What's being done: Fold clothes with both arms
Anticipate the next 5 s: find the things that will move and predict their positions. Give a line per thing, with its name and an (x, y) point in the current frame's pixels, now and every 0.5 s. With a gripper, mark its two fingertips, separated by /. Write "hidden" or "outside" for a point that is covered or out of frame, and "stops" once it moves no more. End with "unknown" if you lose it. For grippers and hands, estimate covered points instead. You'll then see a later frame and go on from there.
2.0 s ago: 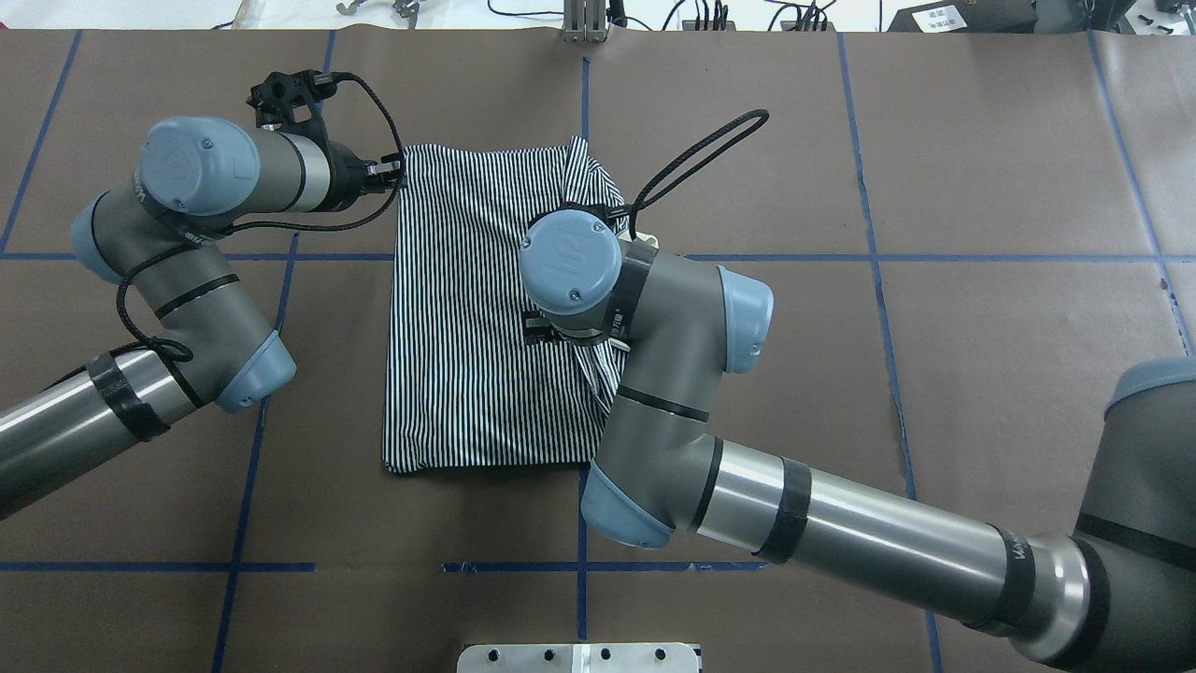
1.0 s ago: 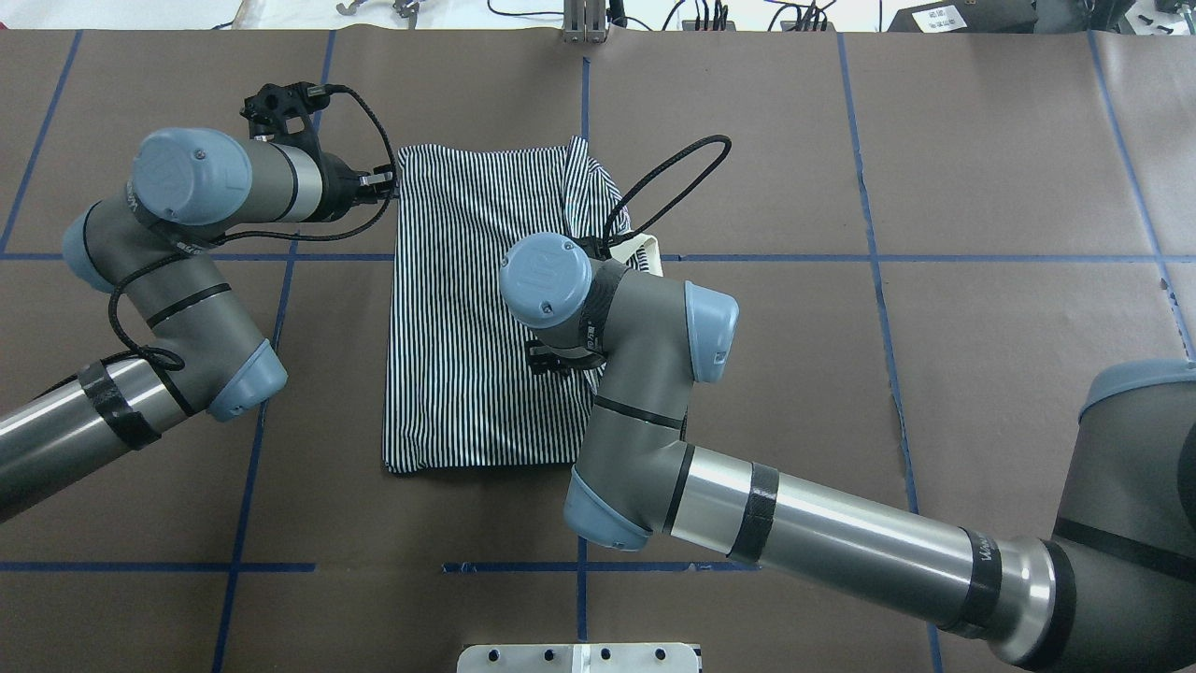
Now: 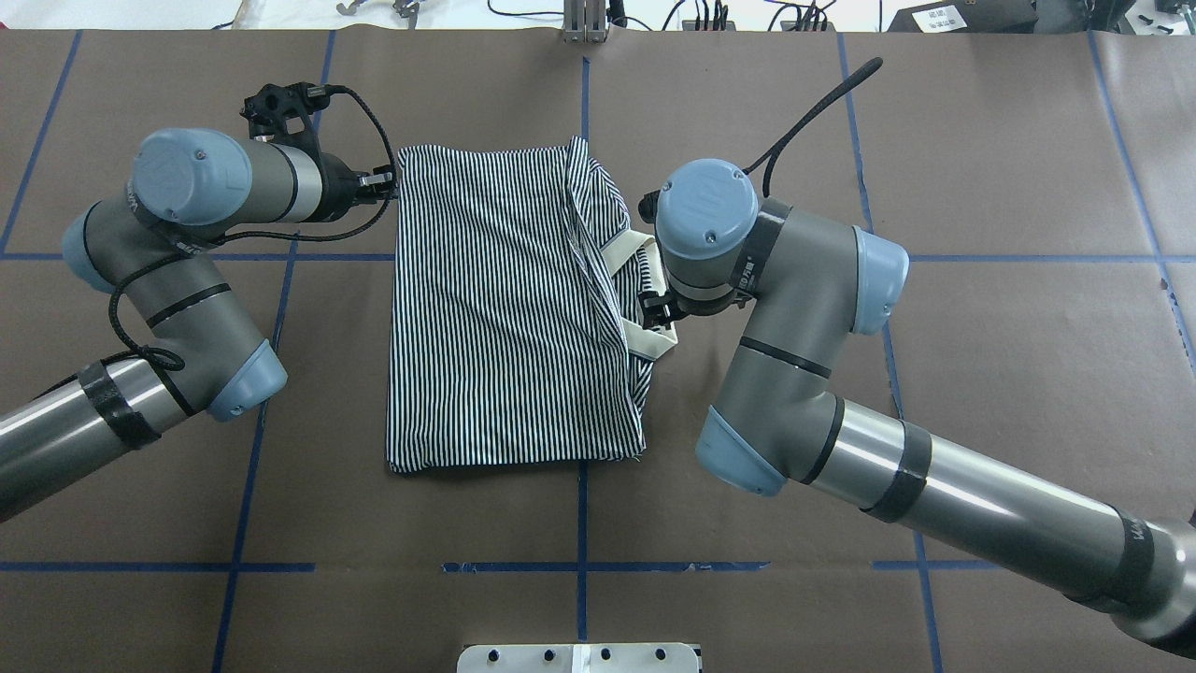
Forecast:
robot's right gripper: (667, 321)/(733, 301) (576, 260)/(643, 247) (570, 270)/(634, 257) (586, 282)/(648, 268) (643, 254)/(706, 238) (617, 212)/(682, 202) (570, 213)/(633, 207) (590, 209)/(652, 202) (619, 182)/(682, 177) (592, 255)/(651, 277) (601, 373)/(650, 400)

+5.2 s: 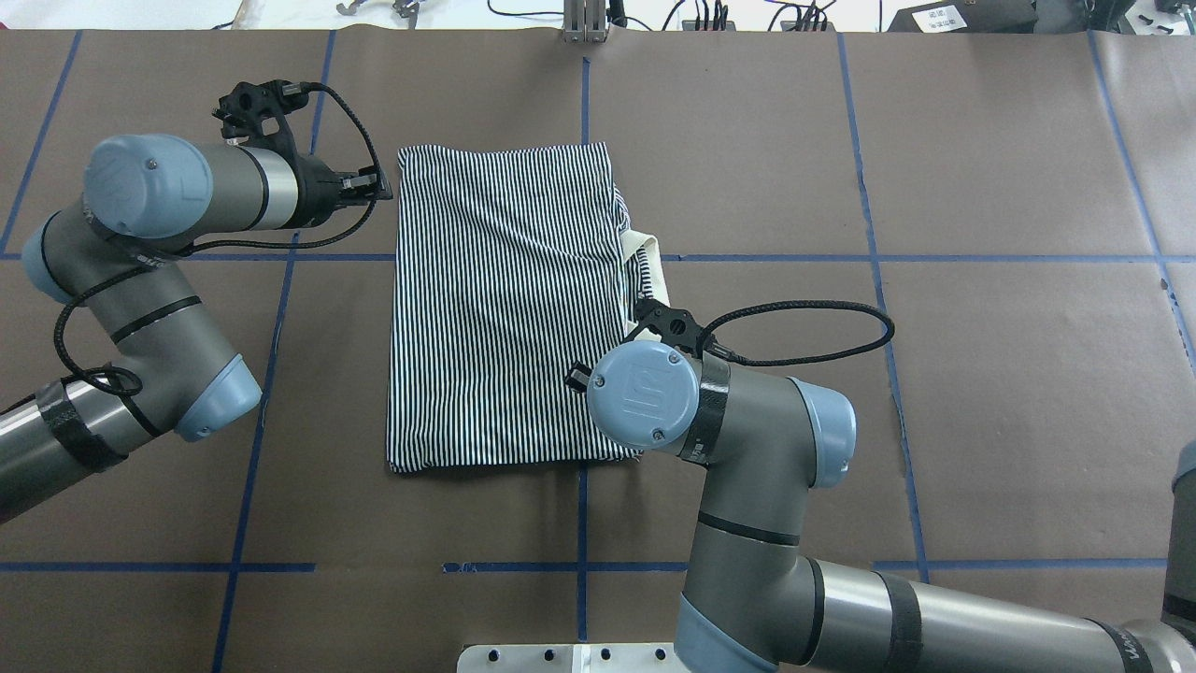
striped shirt: (516, 310) (516, 310) (516, 310) (516, 310) (515, 310) (515, 309) (514, 309) (515, 311) (522, 325) (533, 342) (533, 342)
robot's left gripper: (367, 196)/(390, 190) (366, 197)/(390, 190) (366, 197)/(390, 191) (366, 197)/(389, 191) (365, 198)/(389, 191) (361, 200)/(385, 194) (353, 205)/(377, 199) (351, 206)/(375, 200) (396, 260)/(420, 248) (405, 428)/(433, 409) (401, 488)/(431, 468)
robot's right gripper: (598, 394)/(647, 423) (593, 412)/(642, 442) (596, 414)/(643, 444) (600, 418)/(643, 445) (606, 423)/(638, 443) (607, 426)/(631, 440) (595, 426)/(614, 437) (600, 433)/(604, 434) (619, 446)/(622, 448) (629, 458)/(633, 461) (629, 459)/(633, 462)

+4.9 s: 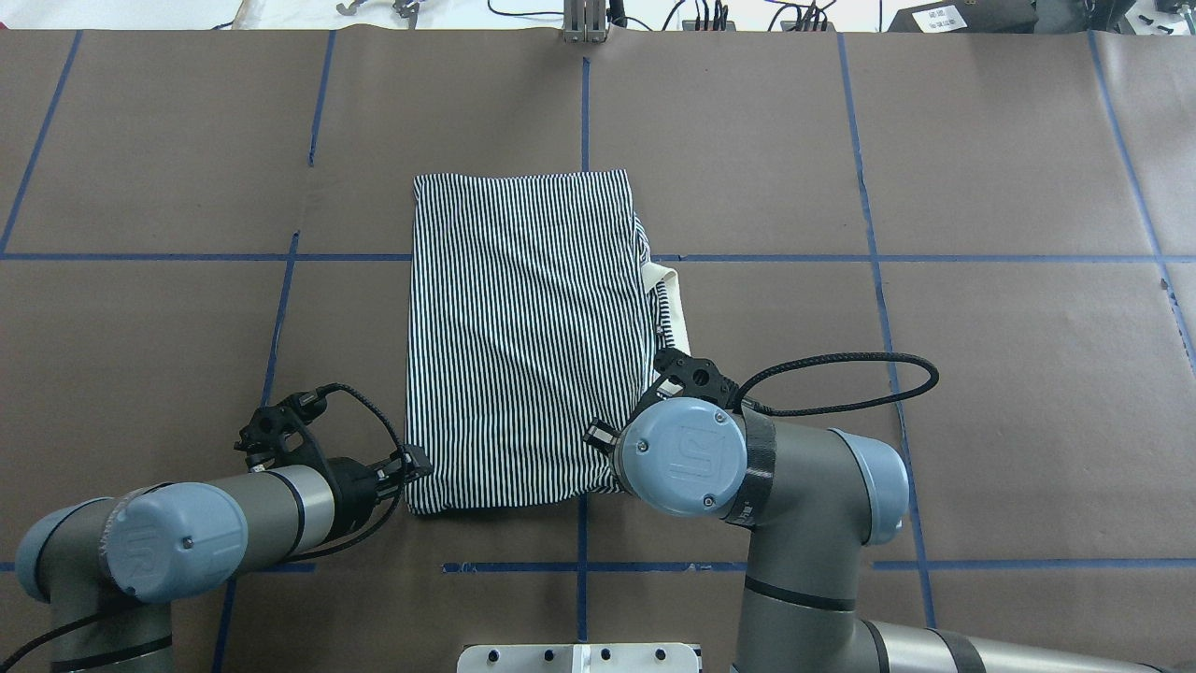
striped shirt: (533, 342) (533, 342) (534, 343) (534, 344) (540, 348) (558, 373) (566, 372) (568, 359) (570, 346) (570, 334) (572, 331)
robot's left gripper: (401, 485)/(431, 465) (402, 502)/(433, 484) (406, 501)/(430, 488) (421, 495)/(423, 494) (437, 493)/(438, 493) (459, 524)/(459, 524) (483, 537)/(483, 536) (465, 419)/(466, 419) (457, 314)/(457, 314) (421, 205)/(431, 201) (420, 194)/(447, 184)
robot's right gripper: (629, 459)/(633, 462) (630, 460)/(634, 463) (628, 461)/(632, 463) (629, 461)/(632, 463) (651, 468)/(654, 471) (682, 528)/(686, 530) (696, 490)/(699, 493) (655, 357)/(658, 360) (634, 285)/(638, 289) (620, 181)/(646, 206) (631, 143)/(680, 186)

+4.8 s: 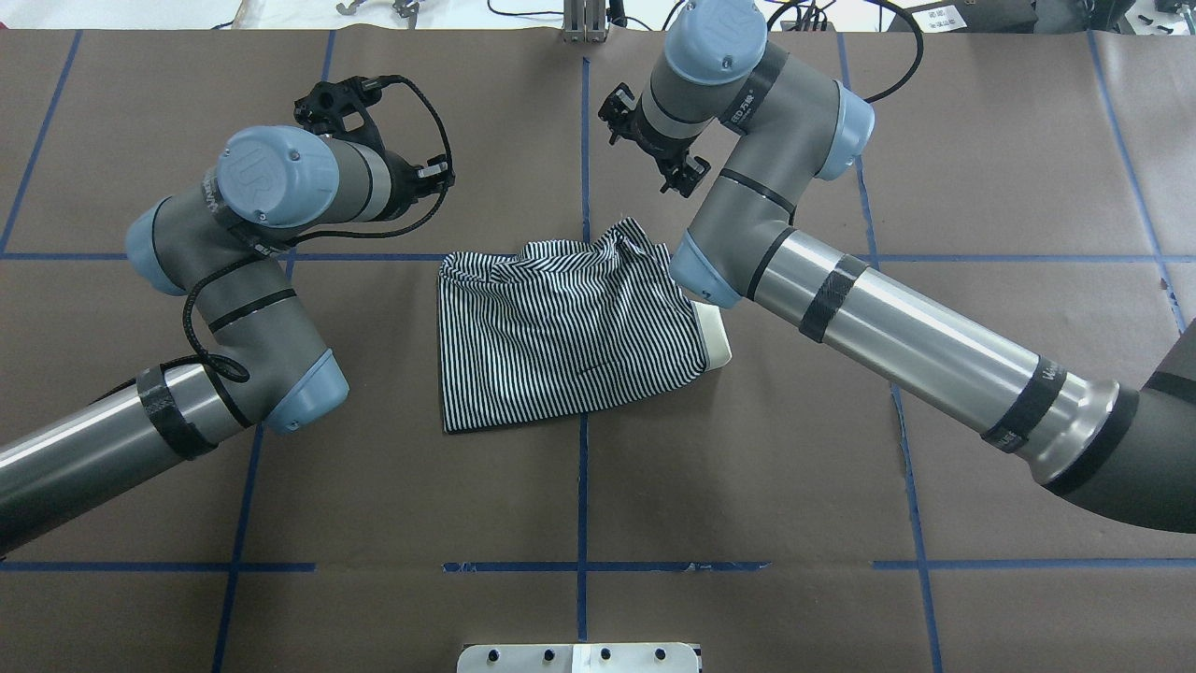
robot's left gripper: (416, 195)/(442, 185) (451, 217)/(467, 211) (526, 330)/(527, 330) (530, 309)/(531, 309) (504, 237)/(505, 237) (433, 149)/(434, 149) (303, 119)/(304, 119) (145, 92)/(146, 92) outside outside outside
robot's right gripper: (619, 144)/(663, 186) (674, 145)/(726, 183) (707, 151)/(762, 186) (708, 150)/(763, 187) (714, 155)/(769, 191) (728, 145)/(783, 182) (807, 110)/(865, 146) (911, 137)/(971, 168) (1157, 179)/outside outside outside

